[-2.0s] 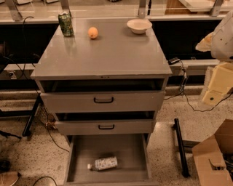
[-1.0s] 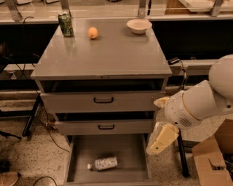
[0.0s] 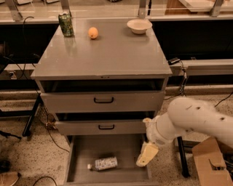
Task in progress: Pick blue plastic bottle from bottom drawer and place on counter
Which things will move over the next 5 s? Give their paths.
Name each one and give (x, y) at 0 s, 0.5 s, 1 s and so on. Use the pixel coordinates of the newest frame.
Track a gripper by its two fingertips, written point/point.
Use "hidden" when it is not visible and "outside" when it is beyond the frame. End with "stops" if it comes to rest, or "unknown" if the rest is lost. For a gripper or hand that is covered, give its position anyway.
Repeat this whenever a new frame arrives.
white robot gripper with yellow fingers: (143, 121)/(139, 165) (138, 125)/(134, 166) (136, 128)/(131, 167) (133, 132)/(129, 168) (132, 135)/(128, 168) (129, 137)/(127, 168) (127, 139)/(126, 169) (119, 141)/(121, 171) (111, 144)/(115, 173) (106, 147)/(111, 175) (103, 153)/(107, 175)

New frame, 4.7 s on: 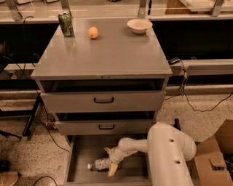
clear plastic bottle with blue label: (103, 164) (103, 165) (104, 164) (110, 160) (125, 152) (128, 149) (133, 142) (138, 129) (141, 121) (145, 110) (154, 86)
white robot gripper with yellow fingers: (104, 149)/(109, 176) (102, 156)/(106, 174) (104, 157)/(106, 171) (110, 153)/(112, 167) (124, 144)/(127, 160) (127, 141)/(129, 158) (133, 133)/(136, 151) (138, 119)/(142, 139) (140, 111)/(145, 132) (144, 99)/(148, 120) (152, 74)/(157, 98)

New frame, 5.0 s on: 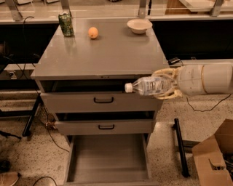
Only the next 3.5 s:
clear plastic bottle with blue label: (154, 86) (149, 69) (139, 61) (131, 57) (127, 55) (122, 53) stops
white robot gripper with yellow fingers: (152, 74)/(157, 98) (147, 58)/(152, 80) (137, 50)/(144, 71) (129, 47)/(138, 66) (124, 46)/(133, 63) (119, 45)/(128, 60) (116, 44)/(125, 59) (116, 45)/(126, 60)

